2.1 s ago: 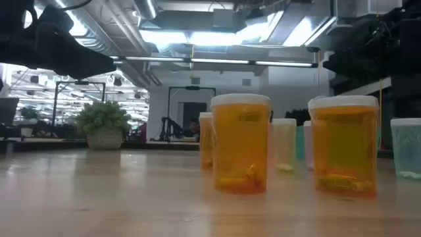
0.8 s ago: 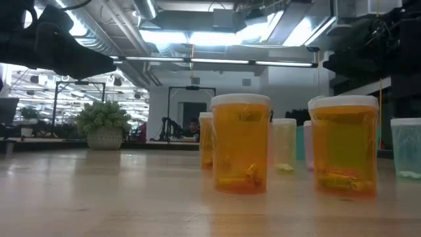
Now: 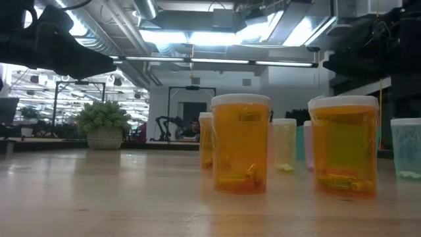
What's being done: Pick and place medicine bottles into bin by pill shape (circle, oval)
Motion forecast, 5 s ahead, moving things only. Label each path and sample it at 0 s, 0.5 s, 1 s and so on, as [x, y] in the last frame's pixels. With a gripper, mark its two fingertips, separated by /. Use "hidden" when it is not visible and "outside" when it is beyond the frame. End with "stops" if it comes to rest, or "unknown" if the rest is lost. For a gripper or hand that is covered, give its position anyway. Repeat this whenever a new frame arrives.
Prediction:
robot's right gripper: [346, 10]/[339, 21] [346, 6]/[339, 22] outside/[344, 16] outside/[344, 16] [355, 2]/[343, 17] [354, 2]/[343, 17] outside outside outside outside outside

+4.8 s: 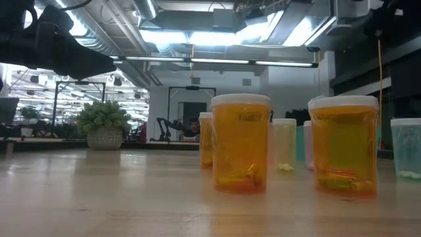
pale yellow pill bottle: hidden hidden hidden hidden hidden hidden hidden hidden [347, 76] [331, 91] hidden
robot's right gripper: outside outside outside outside outside outside outside outside outside [342, 39]/[342, 39] [320, 82]/[320, 84]

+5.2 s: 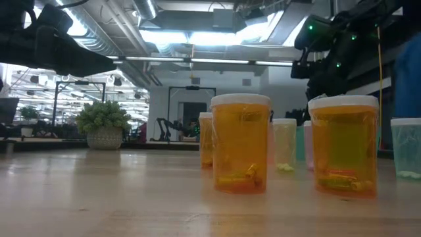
light blue pill bottle: [409, 149] [409, 149] [409, 149] [409, 149] [409, 149] [409, 149] [409, 149] [409, 149] [409, 149] [410, 149] [379, 110]
robot's right gripper: [318, 89]/[318, 91] [314, 103]/[314, 104] [315, 107]/[315, 108] [311, 92]/[313, 93] [347, 41]/[345, 52] outside outside outside outside outside outside/[412, 36]

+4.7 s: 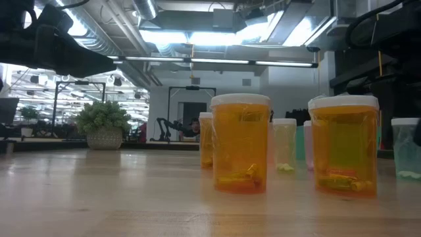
light blue pill bottle: [410, 149] [359, 84] [341, 77] hidden hidden hidden hidden hidden hidden hidden hidden
robot's right gripper: outside [388, 3]/[371, 11] [359, 20]/[359, 22] [346, 69]/[347, 69] [336, 98]/[338, 98] [335, 105]/[337, 105] [330, 101]/[333, 101] [325, 44]/[322, 55] outside outside outside

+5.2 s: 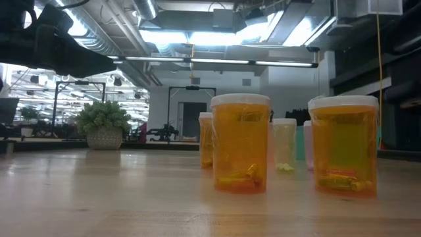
light blue pill bottle: hidden hidden hidden hidden hidden hidden [357, 66] [331, 99] hidden hidden hidden
robot's right gripper: outside outside outside outside [415, 23]/[391, 31] outside [371, 12]/[373, 13] [344, 52]/[345, 56] [326, 84]/[328, 86] [319, 98]/[321, 99] [310, 82]/[314, 85]

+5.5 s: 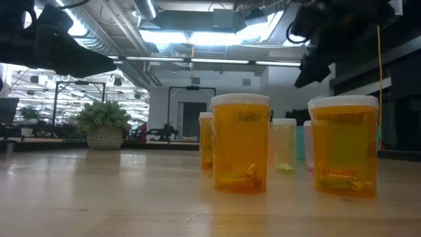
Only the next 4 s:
pink pill bottle: [316, 145] [316, 145] [316, 145] [316, 145] [316, 145] [318, 132] [331, 82] [344, 87] hidden
robot's right gripper: [315, 27]/[309, 42] [393, 6]/[362, 29] [396, 41]/[369, 59] [389, 63]/[354, 81] [343, 69]/[320, 82] [336, 71]/[327, 78] [348, 17]/[343, 25] [361, 52]/[361, 54] [350, 84]/[351, 85]

